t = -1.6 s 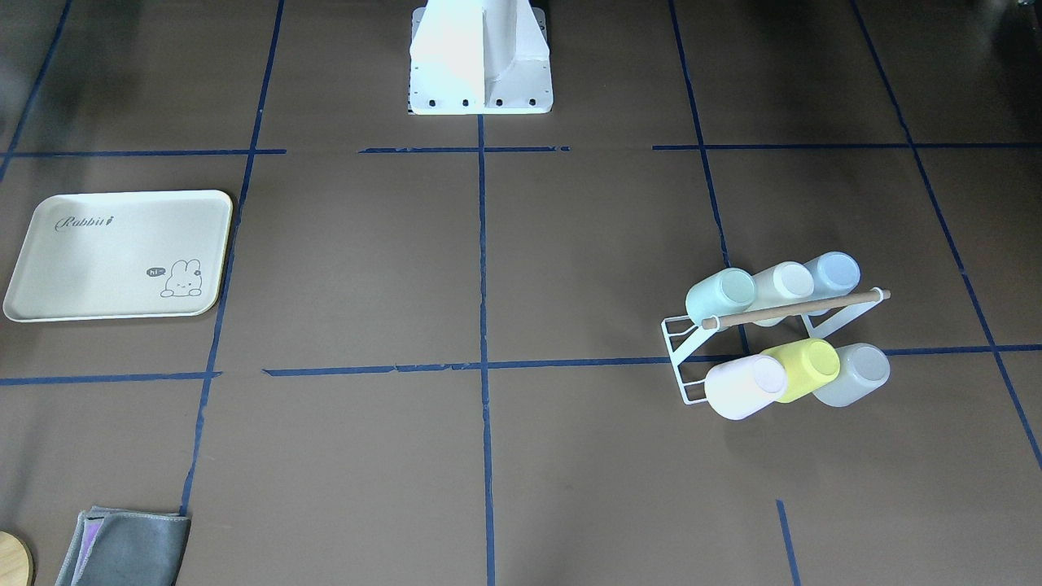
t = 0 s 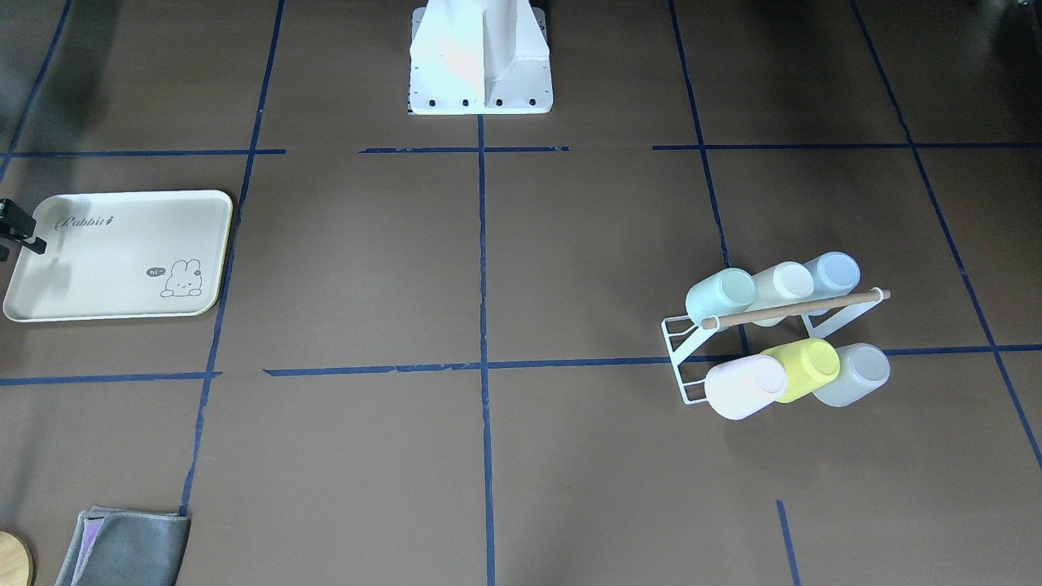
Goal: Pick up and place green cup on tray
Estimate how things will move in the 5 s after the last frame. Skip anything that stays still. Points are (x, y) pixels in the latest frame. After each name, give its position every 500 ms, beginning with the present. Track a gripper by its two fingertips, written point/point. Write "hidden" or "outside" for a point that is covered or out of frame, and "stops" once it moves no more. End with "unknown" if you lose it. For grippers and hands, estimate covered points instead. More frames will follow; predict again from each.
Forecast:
white rabbit tray: (119, 256) (119, 256) (121, 255) (126, 252) (132, 249) (149, 250) (177, 256) (274, 275) (384, 293) (445, 276) (481, 264)
robot's right gripper: (44, 246)/(8, 253) (38, 248)/(15, 252) (36, 249)/(20, 251) (34, 249)/(23, 251) (34, 250)/(31, 251) (48, 245)/(46, 245) (71, 248)/(69, 248) (169, 273)/(167, 273) (286, 286)/(283, 287) (367, 272)/(365, 273) (388, 261)/(386, 261)

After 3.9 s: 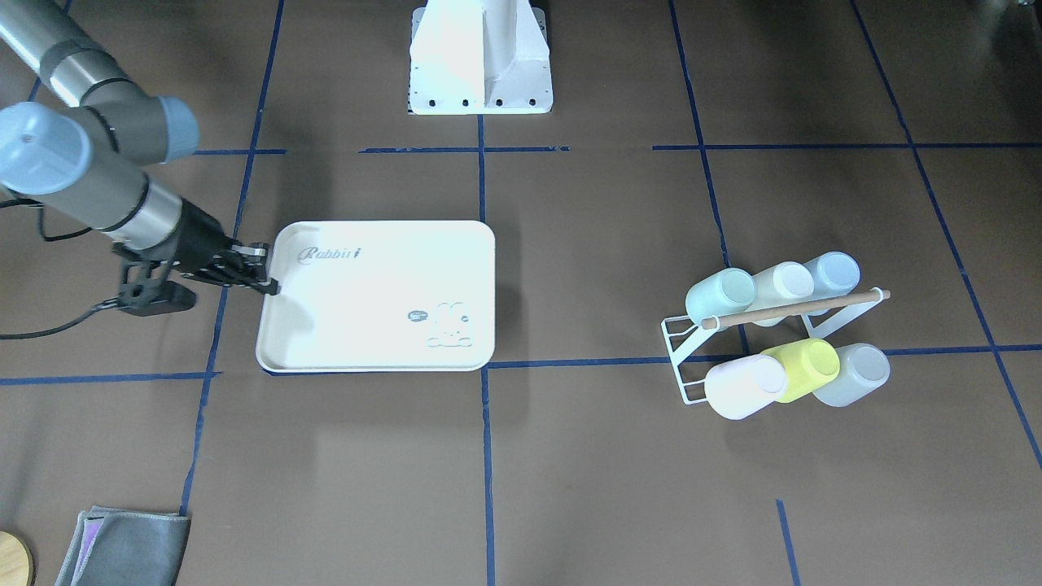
white rabbit tray: (378, 295) (438, 277) (481, 264) stops
robot's right gripper: (274, 288)/(272, 288) (361, 274)/(359, 274) (387, 261)/(385, 262) (389, 258)/(386, 258) (387, 257)/(385, 257) (394, 254)/(376, 257) (355, 274)/(303, 280) (196, 300)/(123, 312) outside outside outside

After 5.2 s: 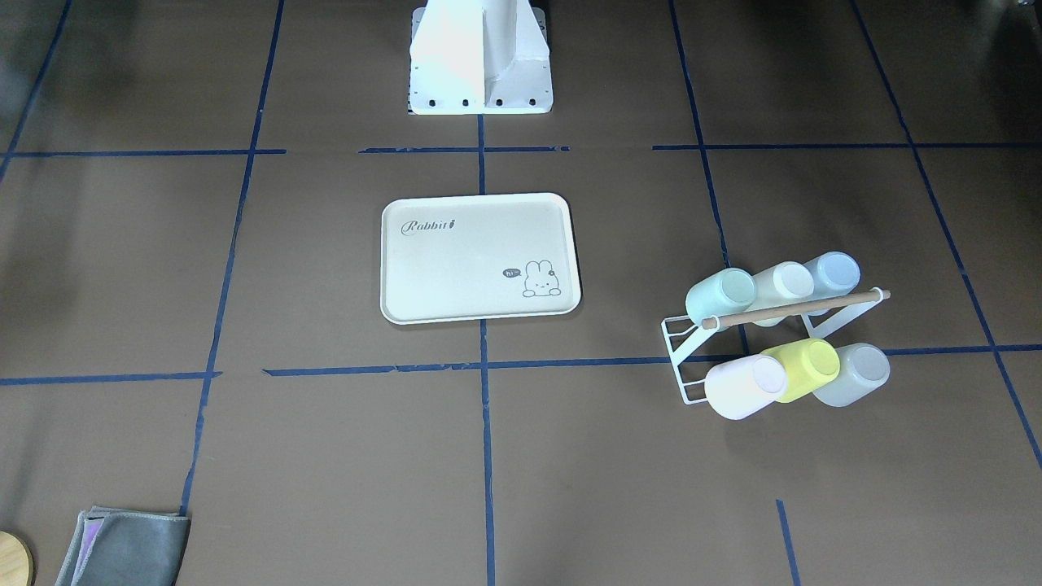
robot's left gripper: outside outside (1033, 307)/(955, 258) (865, 286)/(807, 235) (799, 272)/(760, 226) (792, 265)/(787, 222) (790, 256)/(804, 210) (748, 251)/(773, 206) (729, 260)/(760, 216) (714, 292)/(746, 251) (709, 311)/(741, 270)

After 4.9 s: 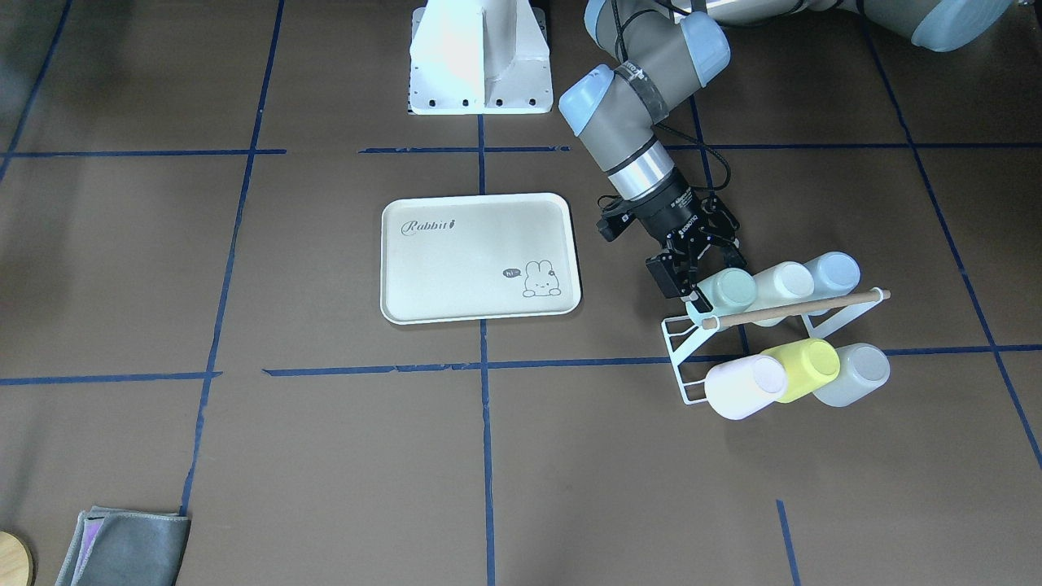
green cup: (720, 296) (721, 297) (723, 297) (725, 298) (728, 300) (734, 296) (744, 285) (746, 258) (718, 225) (677, 191) (624, 183)
robot's left gripper: (709, 310)/(741, 269) (711, 317)/(742, 276) (709, 327)/(739, 287) (708, 332)/(738, 292) (714, 330)/(736, 301) (716, 328)/(737, 301) (724, 317)/(746, 290) (730, 291)/(753, 267) (719, 251)/(731, 230) (671, 212)/(661, 194) (632, 200)/(602, 183)

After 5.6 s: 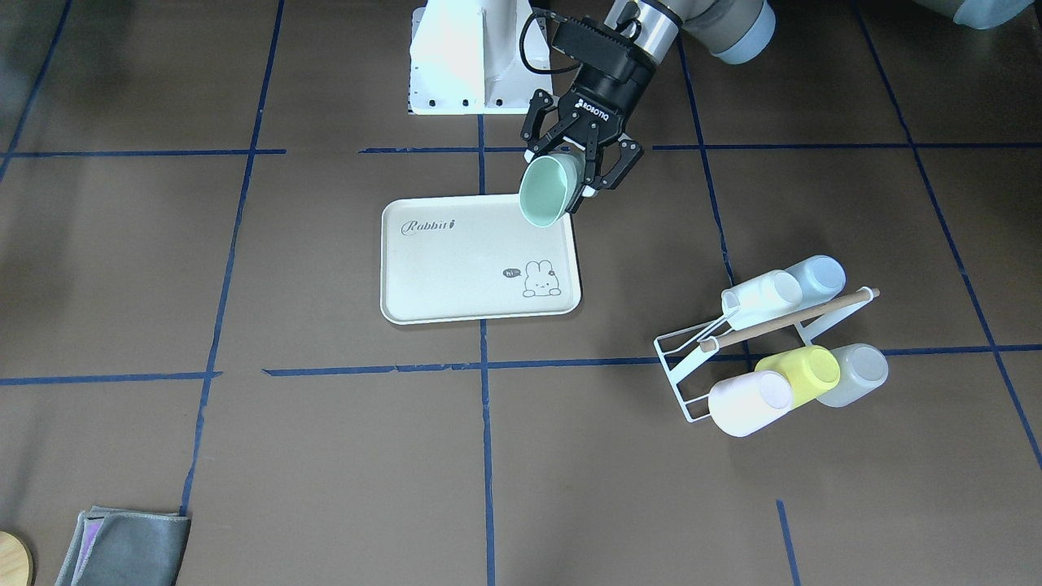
green cup: (550, 187) (526, 209) (514, 241) (504, 255) (495, 264) (485, 272) stops
robot's left gripper: (566, 213)/(526, 189) (539, 233)/(501, 203) (528, 263)/(493, 236) (507, 282)/(469, 251) (481, 293)/(445, 262) (495, 292)/(457, 258) (508, 288)/(472, 252) (501, 276)/(462, 235) (521, 283)/(478, 239) (531, 290)/(485, 247) (579, 264)/(527, 224)

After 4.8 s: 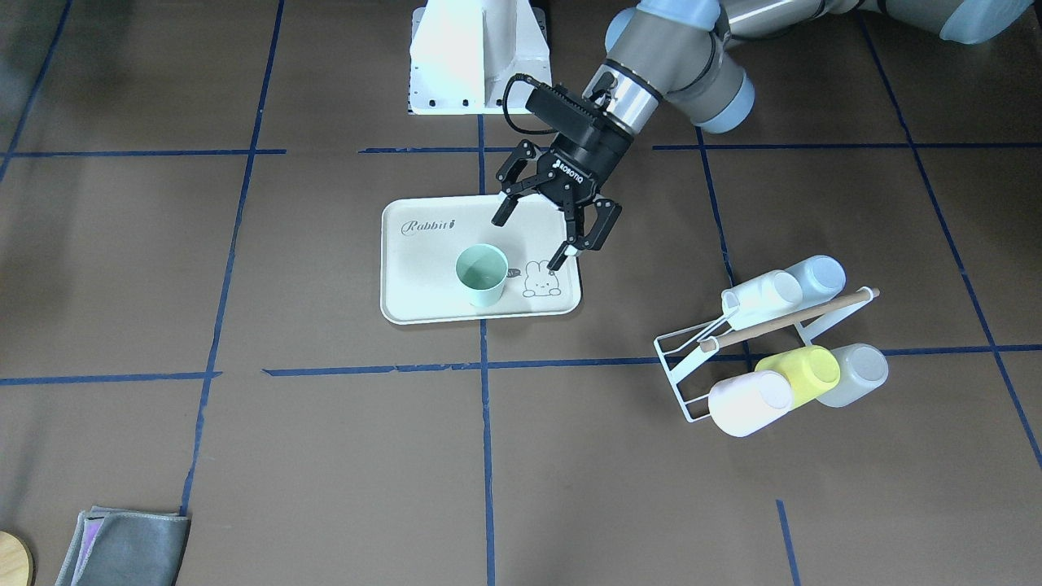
robot's left gripper: (548, 270)/(498, 229) (631, 265)/(580, 225) (771, 272)/(706, 230) (980, 275)/(898, 251) outside outside outside stops

